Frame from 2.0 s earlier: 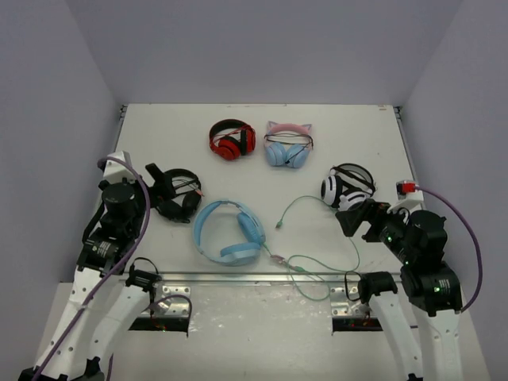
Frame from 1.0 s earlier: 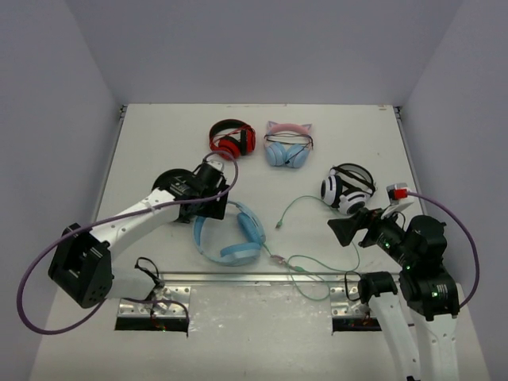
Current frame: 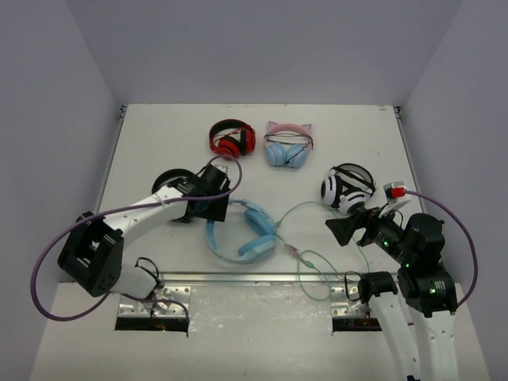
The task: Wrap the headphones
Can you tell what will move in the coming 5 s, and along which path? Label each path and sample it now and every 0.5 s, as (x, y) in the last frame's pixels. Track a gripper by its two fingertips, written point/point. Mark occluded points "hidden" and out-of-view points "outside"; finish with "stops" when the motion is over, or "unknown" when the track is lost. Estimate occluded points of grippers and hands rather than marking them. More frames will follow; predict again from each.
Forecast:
light blue headphones with green cable: (245, 233) (248, 227) (240, 180) (227, 156) (224, 154) (202, 150) (210, 148) (222, 154) (219, 150) (223, 150) (233, 163)
robot's left gripper: (204, 215)/(220, 218) (210, 224)/(211, 224) (198, 177)/(201, 177) (174, 158)/(177, 157) (174, 155)/(177, 155) (149, 158)/(152, 157) (157, 154)/(160, 154) (173, 156)/(176, 155) (170, 157)/(173, 156) (175, 157)/(177, 156) (178, 160)/(181, 159)
robot's right gripper: (327, 220)/(351, 214) (327, 218)/(351, 212) (308, 223)/(322, 211) (301, 210)/(314, 200) (294, 206)/(294, 205) (323, 215)/(338, 216) (307, 207)/(323, 192) (280, 202)/(292, 201) (287, 212)/(295, 206) (264, 217)/(267, 214) (279, 222)/(280, 221)

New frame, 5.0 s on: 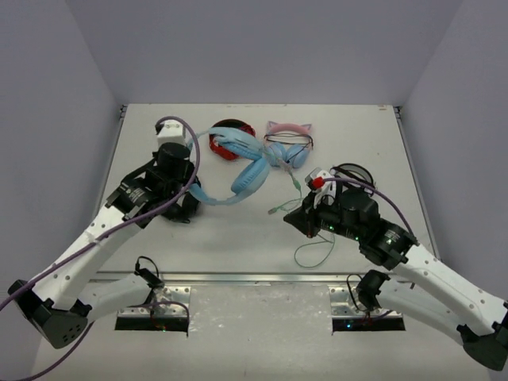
light blue headphones with green cable: (233, 164) (249, 206) (269, 240) (274, 249) (271, 247) (269, 234) (274, 209) (264, 143) (273, 131) (273, 120) (271, 126)
robot's left gripper: (183, 165)/(186, 165) (212, 192)/(214, 192) (239, 215)/(241, 217) (247, 224)/(249, 226) (241, 215)/(243, 217) (234, 202)/(236, 204) (236, 179)/(238, 181) (208, 133)/(211, 132) (221, 130)/(224, 129) (218, 126)/(221, 126) (221, 133)/(223, 132)
robot's right gripper: (284, 217)/(285, 216) (306, 195)/(307, 193) (293, 184)/(294, 183) (277, 189)/(277, 188) (274, 193)/(275, 192) (269, 192)/(270, 190) (256, 198)/(261, 185) (246, 203)/(248, 197) (240, 206)/(247, 191) (225, 198)/(235, 187) (206, 195)/(211, 186)

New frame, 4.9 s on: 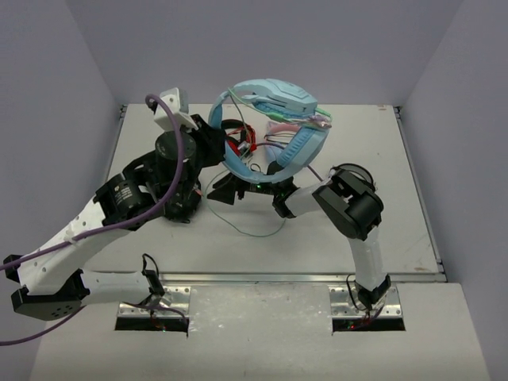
light blue headphones with green cable: (271, 125) (270, 129) (261, 123) (231, 83) (228, 81) (235, 98) (250, 139) (270, 181) (274, 198) (271, 216) (271, 224)
robot's left gripper: (220, 132)/(223, 131) (219, 134)/(222, 133) (207, 131)/(210, 131) (174, 104)/(177, 102) (174, 96)/(177, 95) (185, 107)/(188, 106) (200, 140)/(202, 139) (230, 170)/(233, 170) (236, 187)/(238, 188) (235, 196)/(238, 197) (237, 198)/(239, 200)
robot's right gripper: (208, 195)/(213, 186) (196, 200)/(198, 195) (208, 211)/(208, 211) (242, 209)/(242, 208) (265, 215)/(265, 214) (266, 217)/(266, 216) (271, 200)/(272, 199) (273, 185)/(274, 184) (289, 169)/(292, 166) (283, 167)/(289, 161) (283, 163)/(284, 162)

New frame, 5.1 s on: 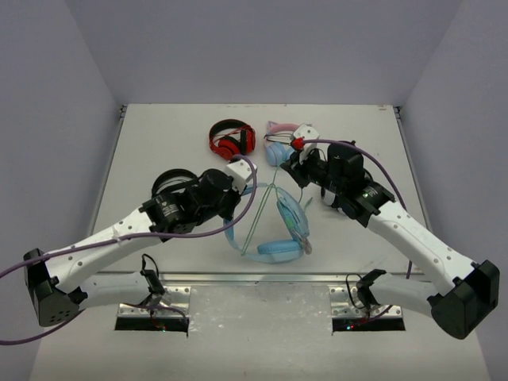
light blue headphones with green cable: (271, 225) (267, 214) (265, 204) (267, 199) (276, 188) (270, 152) (257, 119) (248, 115) (245, 146) (256, 199) (260, 218)
robot's left gripper: (238, 199)/(240, 200) (233, 180)/(235, 181) (231, 162)/(234, 163) (231, 160)/(234, 161) (239, 145)/(242, 146) (214, 118)/(218, 119) (199, 114)/(202, 113) (187, 112)/(191, 110) (195, 141)/(198, 140) (223, 185)/(225, 185) (226, 200)/(228, 201)
robot's right gripper: (283, 163)/(284, 162) (279, 172)/(280, 171) (287, 170)/(288, 169) (290, 174)/(291, 173) (269, 184)/(271, 179) (258, 187)/(258, 186) (247, 209)/(248, 208) (239, 227)/(239, 226) (243, 222)/(244, 221) (262, 221)/(263, 219) (265, 220)/(268, 212)

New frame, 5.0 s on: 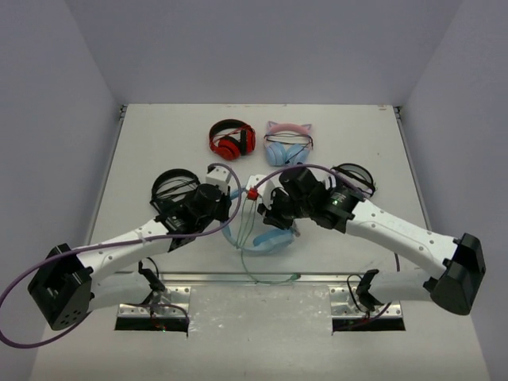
light blue headphones with green cable: (260, 220) (257, 190) (257, 168) (261, 166) (258, 165) (252, 162) (247, 155) (257, 169) (276, 208) (290, 224) (292, 224)
robot's left gripper: (227, 201)/(230, 201) (216, 177)/(218, 177) (209, 158)/(212, 158) (211, 157)/(214, 156) (208, 157)/(211, 156) (202, 156)/(205, 156) (189, 153)/(192, 152) (212, 164)/(214, 164) (245, 185)/(247, 186) (264, 195)/(266, 197) (267, 194)/(269, 196)
robot's right gripper: (264, 221)/(266, 216) (294, 186)/(313, 175) (285, 214)/(299, 203) (257, 244)/(266, 229) (235, 248)/(240, 237) (253, 253)/(253, 252) (247, 241)/(248, 240) (256, 221)/(256, 219) (279, 207)/(280, 206) (286, 200)/(287, 199) (289, 197)/(290, 196)

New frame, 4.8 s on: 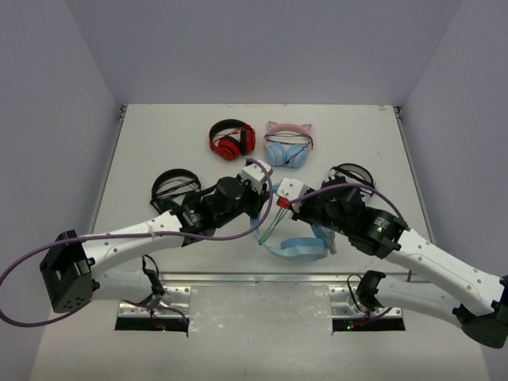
light blue headphones with green cable: (293, 224) (291, 224) (285, 235) (283, 230) (281, 223) (273, 202) (269, 201) (265, 206) (262, 216) stops
robot's left gripper: (267, 195)/(269, 196) (262, 198)/(264, 200) (256, 208)/(258, 209) (253, 208)/(255, 210) (251, 196)/(253, 198) (240, 178)/(242, 179) (242, 175)/(245, 176) (253, 173)/(254, 175) (268, 186)/(268, 187) (271, 187)/(271, 188) (269, 188)/(270, 193)
robot's right gripper: (289, 198)/(289, 197) (290, 194)/(291, 192) (292, 183)/(295, 177) (295, 179)/(296, 178) (291, 182)/(293, 178) (296, 180)/(308, 167) (320, 149)/(348, 144) (342, 154)/(374, 154) (333, 187)/(361, 181) (327, 200)/(353, 191) (328, 203)/(353, 192)

